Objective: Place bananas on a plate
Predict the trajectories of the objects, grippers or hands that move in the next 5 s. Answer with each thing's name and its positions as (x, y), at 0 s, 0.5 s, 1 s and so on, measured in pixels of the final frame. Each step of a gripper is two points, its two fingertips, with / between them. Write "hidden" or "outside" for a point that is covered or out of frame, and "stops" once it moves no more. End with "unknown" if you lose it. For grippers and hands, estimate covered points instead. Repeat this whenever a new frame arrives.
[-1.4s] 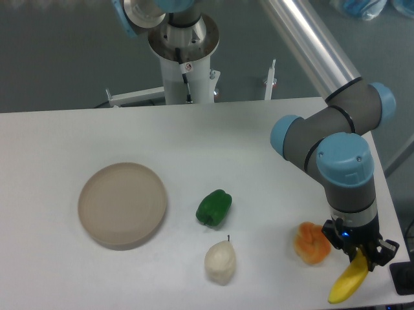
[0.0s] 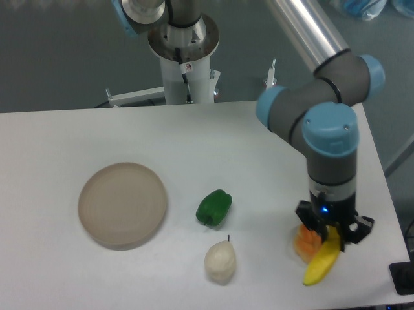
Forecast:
yellow banana: (331, 245) (236, 213) (165, 196) (141, 199) (137, 200) (133, 201) stops
black robot gripper: (323, 238)/(342, 247) (229, 208)/(247, 214) (158, 192)/(175, 197) (134, 195)/(150, 199) (131, 197)/(146, 201) (127, 199)/(143, 203) (125, 201)/(140, 205) (124, 201)/(142, 206) (122, 201)/(151, 207) (159, 199)/(198, 207) (236, 187)/(277, 201)

